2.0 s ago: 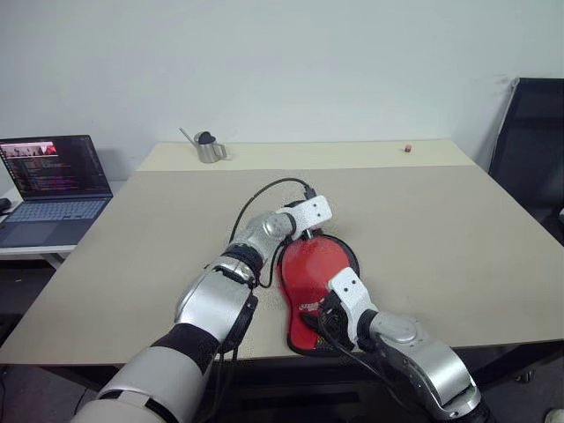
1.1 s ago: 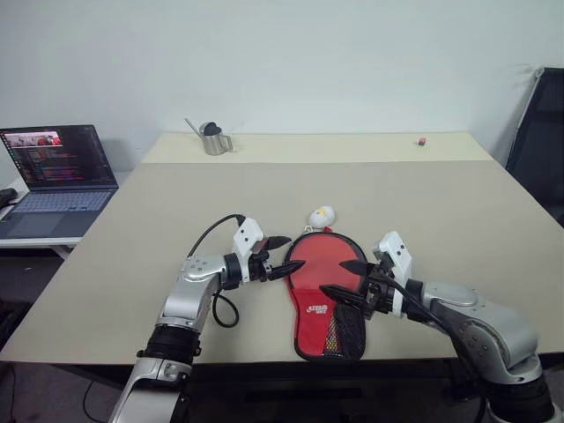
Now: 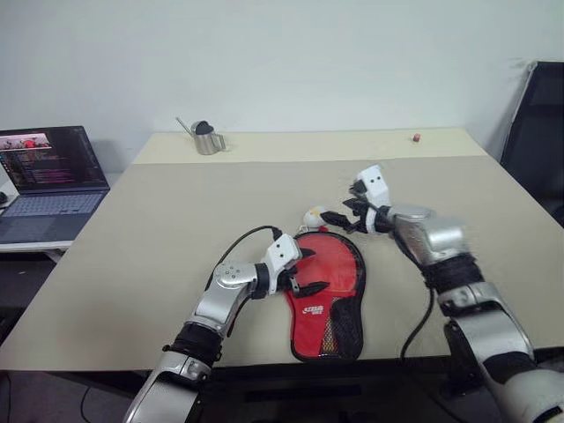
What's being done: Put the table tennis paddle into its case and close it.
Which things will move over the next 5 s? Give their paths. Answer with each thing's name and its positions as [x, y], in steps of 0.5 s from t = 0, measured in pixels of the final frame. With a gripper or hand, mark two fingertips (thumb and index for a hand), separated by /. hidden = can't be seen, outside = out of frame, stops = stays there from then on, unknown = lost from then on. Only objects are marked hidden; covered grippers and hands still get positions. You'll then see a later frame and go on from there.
red and black paddle case: [325, 293] [321, 294] [319, 294] [317, 293] [316, 293] [316, 293] [315, 293] [314, 294] [313, 294] stops
white plush zipper charm: [316, 217] [310, 216] [307, 217] [306, 217] [305, 216] [303, 217] [301, 217] stops
left gripper: [316, 253]/[330, 284] [309, 254]/[325, 286] [310, 253]/[326, 285] [313, 252]/[329, 283] [315, 251]/[331, 283] [316, 251]/[332, 283] [314, 251]/[330, 283] [312, 252]/[328, 284] [306, 256]/[323, 287] [277, 231]/[299, 254] [240, 221]/[265, 240]
right gripper: [342, 202]/[320, 215] [308, 197]/[293, 212] [306, 208]/[297, 220] [309, 213]/[303, 222] [322, 211]/[315, 220] [320, 207]/[310, 215] [310, 211]/[299, 220] [304, 216]/[296, 225] [311, 213]/[309, 223] [321, 224]/[309, 232] [321, 232]/[306, 243]

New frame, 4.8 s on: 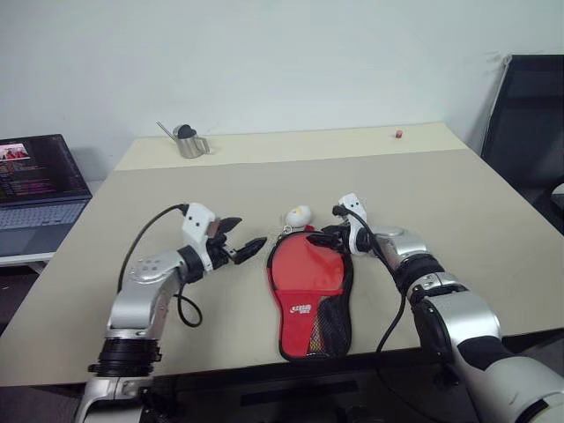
left gripper: [242, 219]/[268, 238] [237, 224]/[262, 242] [253, 230]/[274, 252] [268, 241]/[287, 266] [283, 253]/[301, 280] [293, 262]/[311, 291] [292, 262]/[309, 291] [288, 242]/[307, 268] [273, 209]/[295, 227] [263, 197]/[286, 212] [280, 204]/[302, 219]
right gripper: [321, 229]/[306, 238] [321, 236]/[306, 251] [321, 233]/[309, 246] [315, 222]/[304, 235] [310, 211]/[298, 224] [304, 207]/[296, 215] [317, 216]/[311, 223] [323, 209]/[312, 222] [332, 223]/[319, 240] [300, 257]/[285, 278] [308, 265]/[292, 283]

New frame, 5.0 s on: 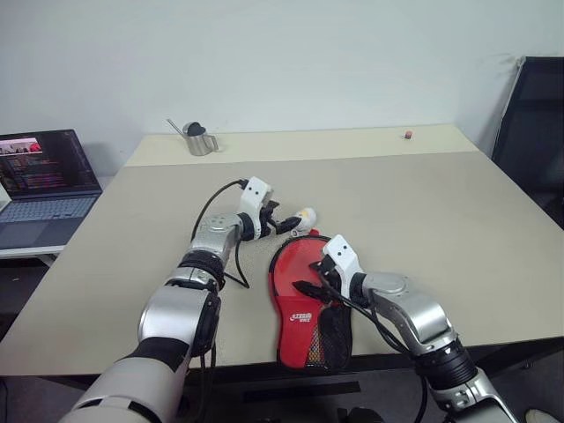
white plush zipper charm: [304, 219] [305, 219] [308, 219] [332, 222] [363, 231] [364, 234] [355, 231] [356, 233] stops
white handheld controller: hidden hidden hidden [5, 217] [13, 228] hidden hidden hidden hidden hidden hidden
left gripper: [280, 204]/[302, 219] [288, 212]/[303, 227] [299, 218]/[306, 228] [326, 220]/[331, 228] [357, 229]/[361, 237] [348, 226]/[357, 239] [318, 218]/[331, 240] [316, 229]/[329, 256] [314, 240]/[327, 271] [317, 249]/[329, 282] [322, 256]/[332, 288]
right gripper: [308, 265]/[292, 283] [311, 269]/[292, 287] [314, 273]/[295, 289] [315, 278]/[295, 294] [313, 283]/[292, 300] [307, 283]/[287, 299] [315, 270]/[295, 287] [342, 249]/[323, 267] [368, 229]/[352, 248] [369, 220]/[355, 238] [358, 221]/[345, 238]
human hand: outside outside outside [2, 197]/[28, 219] [11, 209]/[44, 227] outside outside outside outside outside outside

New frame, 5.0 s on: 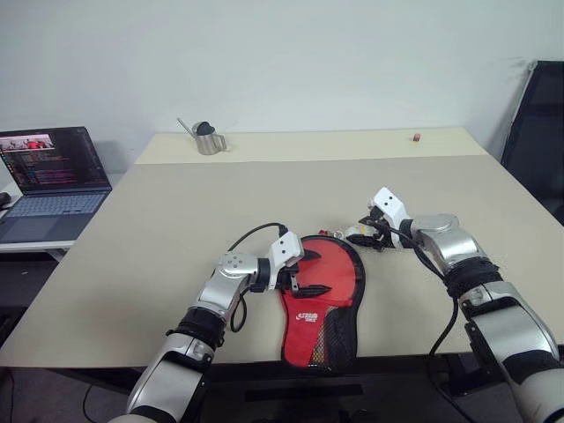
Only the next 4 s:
red and black paddle case: [322, 300] [320, 300] [319, 300] [325, 302] [335, 305] [348, 313] [351, 317] [348, 316] [340, 314]
white plush zipper charm: [360, 234] [364, 236] [367, 238] [397, 275] [430, 332] [428, 394] hidden hidden [364, 411]
left gripper: [322, 256]/[332, 288] [325, 257]/[335, 289] [329, 258]/[338, 290] [336, 259]/[345, 291] [345, 260]/[356, 291] [364, 259]/[376, 291] [372, 259]/[387, 291] [370, 258]/[385, 290] [360, 255]/[375, 286]
right gripper: [358, 221]/[345, 238] [362, 226]/[353, 239] [367, 230]/[360, 240] [398, 265]/[393, 279] [431, 319]/[426, 337] [439, 384]/[433, 398] [426, 419]/[419, 421] [403, 384]/[399, 416] [395, 305]/[386, 348]

